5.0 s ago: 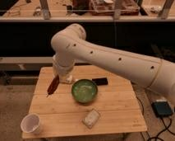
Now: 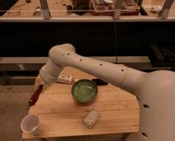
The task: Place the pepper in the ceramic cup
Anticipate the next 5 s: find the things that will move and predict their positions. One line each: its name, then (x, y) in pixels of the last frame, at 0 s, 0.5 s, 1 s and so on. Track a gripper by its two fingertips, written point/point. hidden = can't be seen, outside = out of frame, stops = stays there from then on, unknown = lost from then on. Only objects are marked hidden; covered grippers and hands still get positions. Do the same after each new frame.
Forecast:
dark red pepper: (36, 96) (35, 98) (34, 100) (33, 102) (33, 104) (32, 106) (31, 109) (31, 111) (30, 113) (29, 115) (30, 116)
robot's right gripper: (38, 90)/(37, 89) (24, 101)/(23, 100) (26, 104)/(25, 103) (26, 106)/(24, 105) (26, 107)/(25, 106) (27, 108)/(26, 107) (28, 109)/(27, 108) (29, 110)/(28, 109) (30, 110)/(28, 110) (31, 111)/(27, 110) (30, 110)/(28, 109)

